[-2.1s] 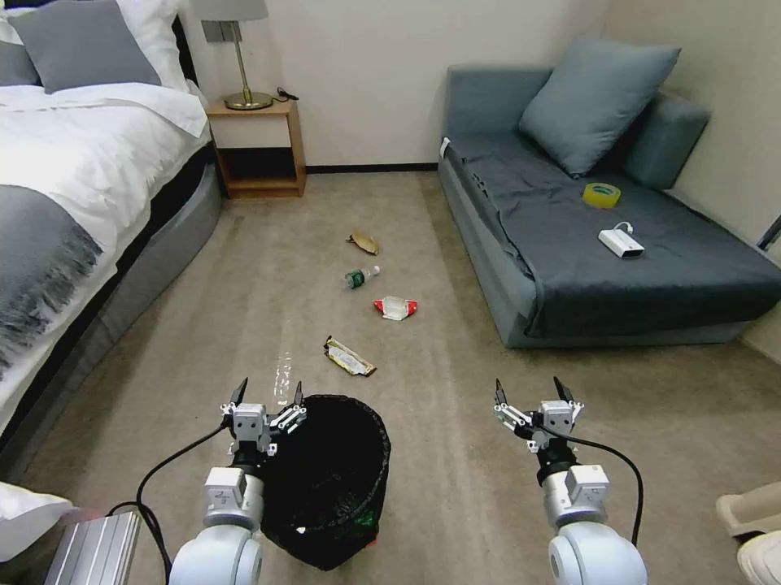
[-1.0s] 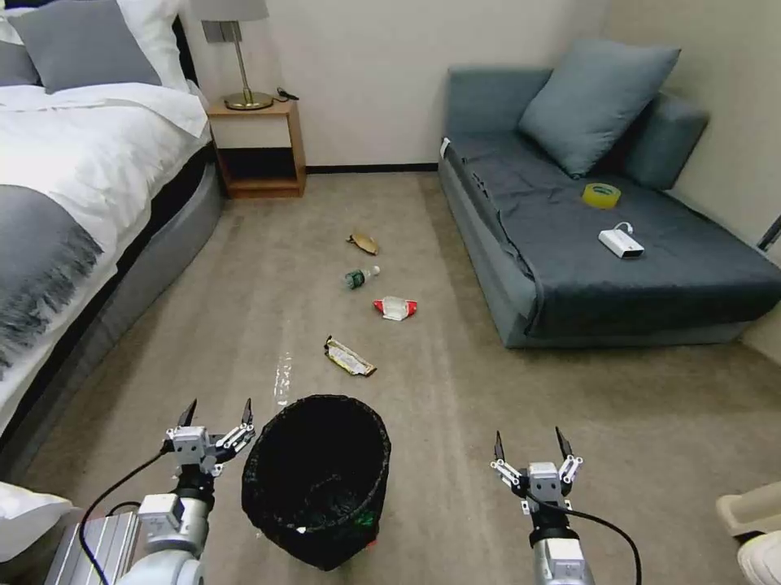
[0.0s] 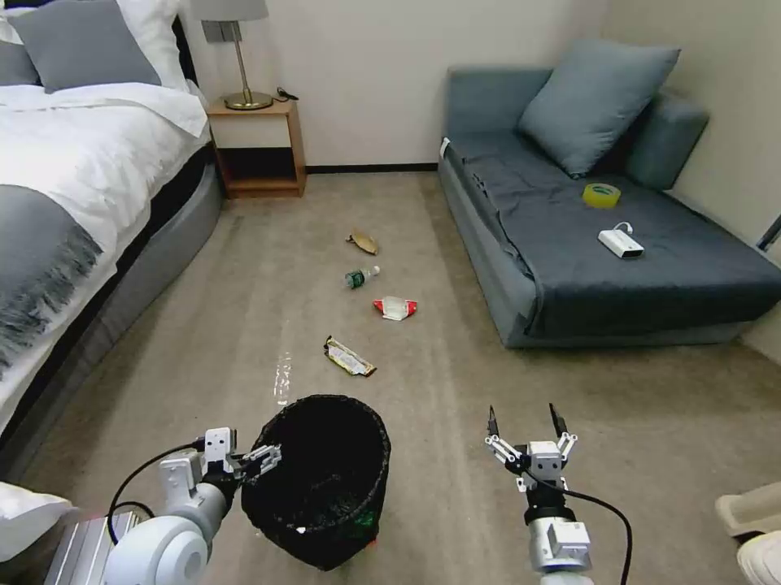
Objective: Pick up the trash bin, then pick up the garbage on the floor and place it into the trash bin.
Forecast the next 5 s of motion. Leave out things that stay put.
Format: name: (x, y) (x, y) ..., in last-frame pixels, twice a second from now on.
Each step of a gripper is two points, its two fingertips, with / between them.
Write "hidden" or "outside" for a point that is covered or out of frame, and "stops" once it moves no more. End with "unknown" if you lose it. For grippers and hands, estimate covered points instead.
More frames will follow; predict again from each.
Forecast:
black lined trash bin: (317, 480) (317, 480) (321, 481) (308, 471) (299, 456) (295, 443) (295, 434) (295, 425) (293, 419) (288, 417) (282, 411)
robot's left gripper: (231, 446)/(281, 440) (256, 452)/(281, 448) (270, 450)/(273, 450) (255, 438)/(258, 438) (235, 419)/(238, 419) (239, 415)/(243, 415) (239, 406)/(242, 406) (238, 397)/(241, 396) (238, 391)/(241, 391) (230, 392)/(234, 392) (224, 390)/(227, 389)
robot's right gripper: (552, 410)/(493, 412) (551, 407)/(492, 408) (552, 408)/(494, 408) (550, 408)/(492, 409) (546, 410)/(488, 412) (537, 412)/(479, 416) (529, 410)/(473, 417) (535, 403)/(479, 409) (535, 404)/(480, 411) (529, 406)/(474, 414) (527, 406)/(473, 414)

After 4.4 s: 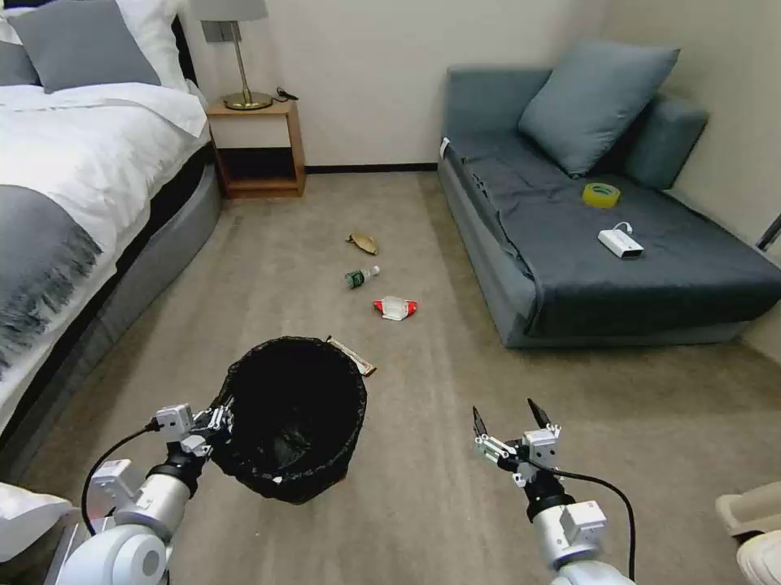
black lined trash bin: (289, 418) (283, 412) (277, 407) (271, 402) (264, 399) (257, 397) (251, 395) (244, 392) (244, 406) (245, 412) (234, 417)
yellow and silver snack wrapper: (349, 357) (349, 366) (349, 375) (349, 388) (346, 415) (343, 443) (341, 470) (338, 497) stops
red and white snack bag: (395, 307) (396, 314) (397, 321) (398, 331) (399, 351) (399, 371) (400, 391) (400, 411) stops
small plastic bottle with green label: (361, 277) (361, 282) (361, 288) (361, 296) (359, 312) (358, 328) (357, 345) (355, 361) stops
robot's left gripper: (232, 392)/(235, 392) (226, 392)/(229, 391) (218, 383)/(221, 382) (214, 380)/(217, 379) (202, 372)/(205, 372) (198, 372)/(201, 371) (188, 376)/(191, 375) (184, 366)/(188, 365) (177, 379)/(181, 379) (196, 385)/(200, 385) (177, 388)/(181, 388)
robot's right gripper: (530, 405)/(476, 413) (528, 406)/(474, 414) (526, 406)/(471, 414) (523, 406)/(469, 414) (520, 407)/(466, 415) (516, 407)/(463, 416) (507, 408)/(454, 419) (454, 438)/(408, 459) (429, 453)/(391, 478) (411, 468)/(376, 495) (388, 488)/(355, 516)

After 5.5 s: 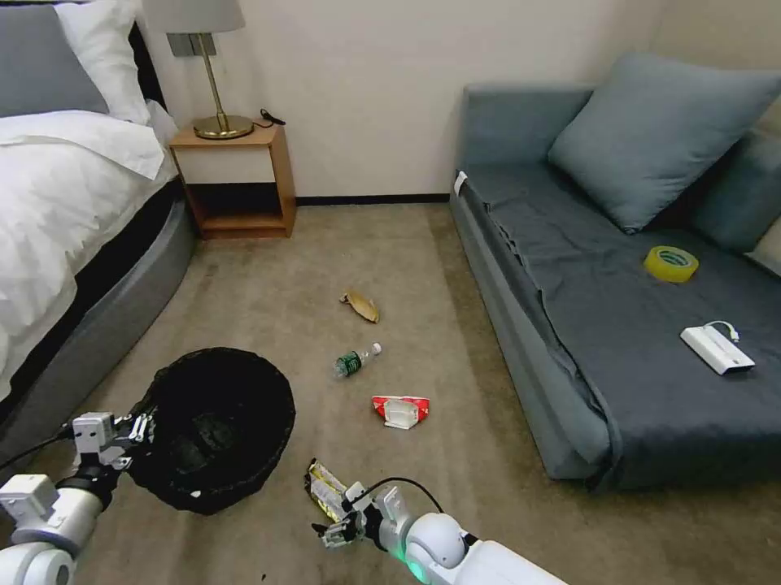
black lined trash bin: (212, 429) (199, 433) (199, 433) (200, 435) (201, 438) (200, 442) (210, 444) (228, 446) (252, 447) (264, 447) (266, 448)
yellow and silver snack wrapper: (338, 497) (338, 497) (338, 497) (335, 497) (332, 497) (331, 495) (347, 425) (330, 401) (290, 408) (272, 419) (275, 445)
robot's left gripper: (155, 398)/(159, 398) (142, 401)/(146, 401) (141, 402)/(145, 401) (143, 406)/(147, 406) (143, 409)/(147, 409) (143, 413)/(146, 413) (149, 415)/(152, 415) (181, 415)/(184, 415) (203, 414)/(206, 414) (212, 417)/(215, 417) (212, 416)/(215, 416)
robot's right gripper: (349, 496)/(316, 528) (365, 496)/(333, 525) (363, 499)/(331, 529) (357, 505)/(325, 538) (353, 506)/(333, 527) (346, 513)/(342, 517) (349, 467)/(349, 467) (378, 363)/(378, 363) (310, 417)/(310, 417) (286, 446)/(280, 452) (315, 445)/(287, 475)

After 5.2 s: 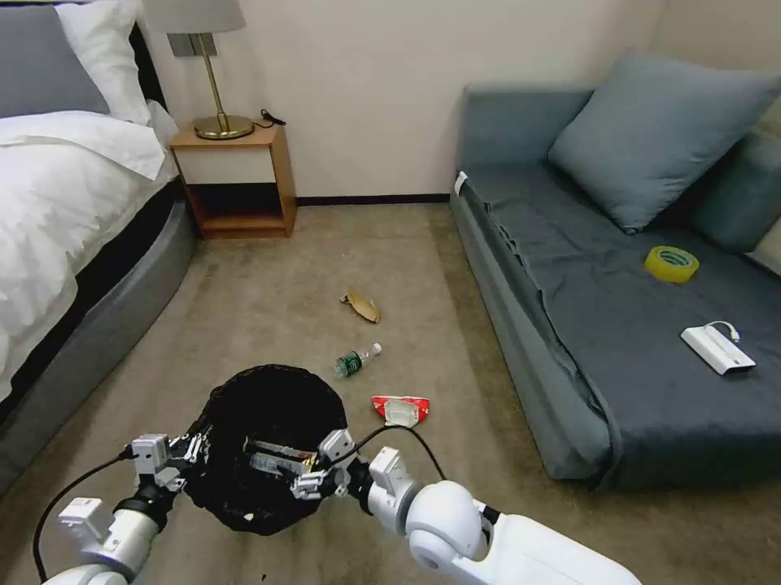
black lined trash bin: (266, 449) (252, 438) (242, 432) (239, 431) (236, 429) (233, 428) (228, 425) (224, 428) stops
yellow and silver snack wrapper: (278, 458) (266, 452) (258, 447) (255, 445) (252, 444) (250, 442) (244, 440) stops
red and white snack bag: (400, 411) (400, 411) (400, 411) (400, 411) (400, 411) (400, 411) (400, 428) (400, 441) (401, 488) (402, 505) (403, 506)
small plastic bottle with green label: (355, 361) (355, 361) (355, 361) (355, 361) (355, 361) (355, 361) (354, 375) (353, 386) (349, 423) (348, 436) (348, 438)
robot's left gripper: (212, 416)/(215, 416) (197, 410)/(200, 410) (185, 405)/(188, 405) (179, 405)/(182, 404) (179, 405)/(182, 404) (173, 402)/(176, 402) (167, 400)/(170, 400) (166, 403)/(169, 403) (159, 405)/(162, 405) (164, 407)/(167, 407) (161, 399)/(164, 398)
robot's right gripper: (320, 433)/(282, 472) (411, 377)/(366, 408) (467, 388)/(414, 406) (474, 403)/(419, 417) (468, 409)/(413, 424) (464, 412)/(409, 427) (462, 411)/(408, 427) (458, 412)/(405, 428) (453, 410)/(401, 427) (419, 451)/(376, 480) (420, 457)/(387, 490)

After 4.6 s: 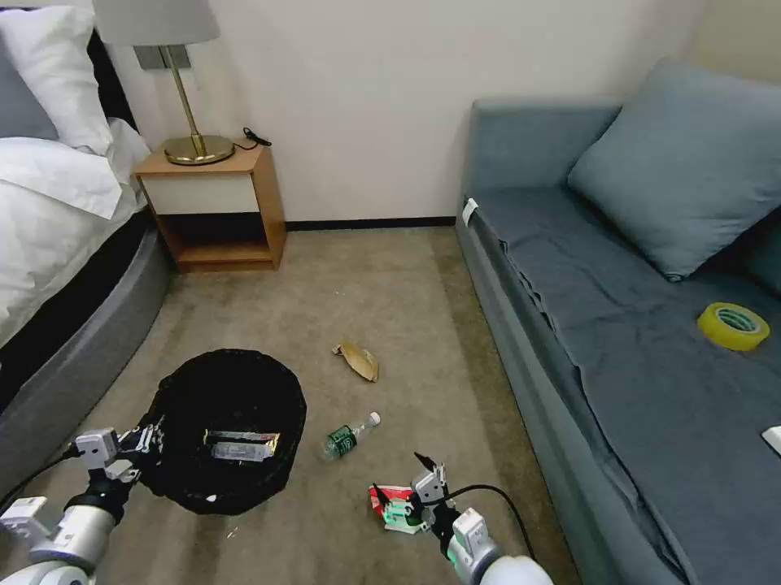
black lined trash bin: (223, 430) (221, 424) (219, 418) (211, 413) (196, 410) (187, 410) (203, 419) (218, 428) (225, 429) stops
yellow and silver snack wrapper: (242, 446) (239, 439) (236, 433) (229, 428) (215, 427) (207, 427) (221, 436) (235, 445) hidden hidden (241, 441)
red and white snack bag: (403, 506) (403, 506) (403, 506) (402, 505) (402, 503) (394, 488) (354, 426) (314, 363) (244, 395) (212, 431) (233, 438)
robot's left gripper: (164, 407)/(167, 406) (158, 393)/(161, 393) (160, 387)/(163, 387) (156, 390)/(159, 390) (133, 392)/(136, 392) (121, 388)/(124, 387) (134, 396)/(137, 396) (158, 406)/(161, 405) (179, 403)/(183, 402) (172, 401)/(175, 400) (171, 403)/(174, 402)
robot's right gripper: (419, 458)/(378, 489) (417, 463)/(387, 497) (427, 484)/(405, 521) (426, 494)/(407, 526) (416, 505)/(409, 517) (410, 502)/(410, 502) (411, 463)/(410, 463) (334, 361)/(334, 361) (211, 424)/(211, 424) (232, 433)/(230, 437) (259, 397)/(237, 425)

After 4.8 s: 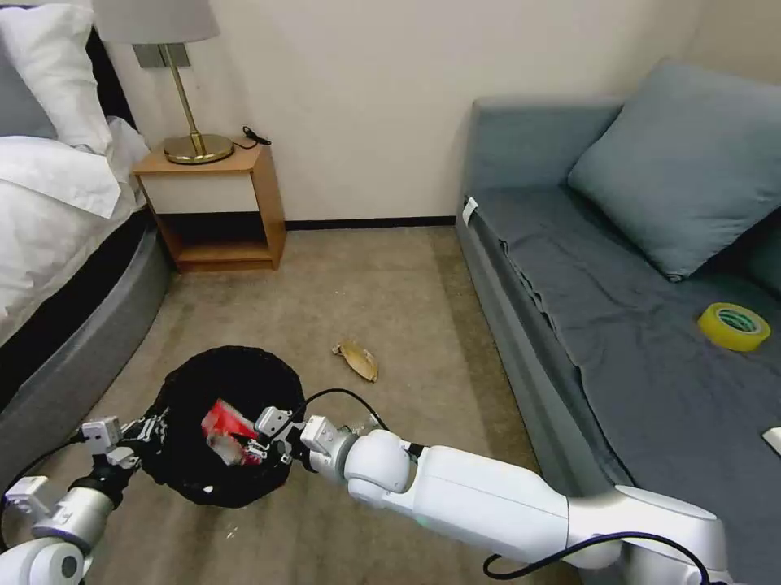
black lined trash bin: (225, 425) (224, 424) (223, 423) (220, 422) (218, 422) (216, 421) (214, 420) (203, 429) (182, 439) (177, 438) (176, 436)
yellow and silver snack wrapper: (242, 442) (240, 439) (239, 436) (236, 436) (234, 435) (232, 434) (231, 432) (220, 441) (199, 451) stops
red and white snack bag: (234, 435) (230, 442) (226, 449) (222, 448) (219, 447) (218, 447) (216, 445) (204, 455) (182, 466) stops
small plastic bottle with green label: (348, 438) (348, 438) (348, 438) (348, 438) (348, 438) (347, 446) (347, 467) stops
robot's left gripper: (169, 400)/(172, 399) (168, 396)/(171, 396) (166, 397)/(169, 397) (160, 397)/(163, 397) (160, 398)/(163, 398) (158, 398)/(161, 397) (156, 397)/(159, 396) (144, 404)/(147, 404) (120, 416)/(124, 415) (113, 416)/(117, 415) (112, 416)/(116, 415)
robot's right gripper: (252, 416)/(238, 436) (340, 319)/(301, 350) (471, 327)/(422, 349) (475, 378)/(424, 396) (472, 379)/(421, 397) (467, 380)/(416, 399) (459, 382)/(409, 403) (397, 404)/(363, 446) (341, 422)/(331, 473) (330, 450)/(336, 495) (341, 451)/(345, 494)

